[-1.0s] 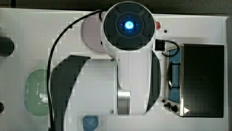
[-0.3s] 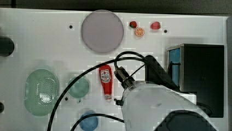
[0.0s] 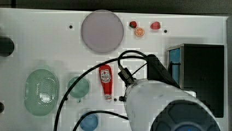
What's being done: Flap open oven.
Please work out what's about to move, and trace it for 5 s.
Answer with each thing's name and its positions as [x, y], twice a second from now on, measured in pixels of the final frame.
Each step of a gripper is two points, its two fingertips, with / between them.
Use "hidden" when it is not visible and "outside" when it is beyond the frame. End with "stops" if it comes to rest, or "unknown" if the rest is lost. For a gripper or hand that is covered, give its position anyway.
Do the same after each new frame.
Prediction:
blue oven door with black handle: [174, 75] [174, 75] [174, 75] [174, 75] [174, 75] [174, 75] [174, 75] [173, 75] [166, 75] [158, 75] [154, 74]
gripper: [140, 95]/[128, 79] [137, 93]/[131, 86] [161, 94]/[153, 90] [182, 88]/[174, 86] [189, 81]/[182, 80] [180, 82]/[174, 82] [181, 81]/[175, 80] [177, 79]/[172, 79] [167, 77]/[161, 77] [149, 75]/[144, 76] [141, 78]/[137, 79]

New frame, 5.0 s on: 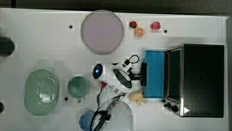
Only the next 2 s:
gripper: [141, 78]/[137, 78] [140, 75]/[135, 74] [126, 56]/[121, 52] [132, 62]/[127, 55] [143, 70]/[138, 63]

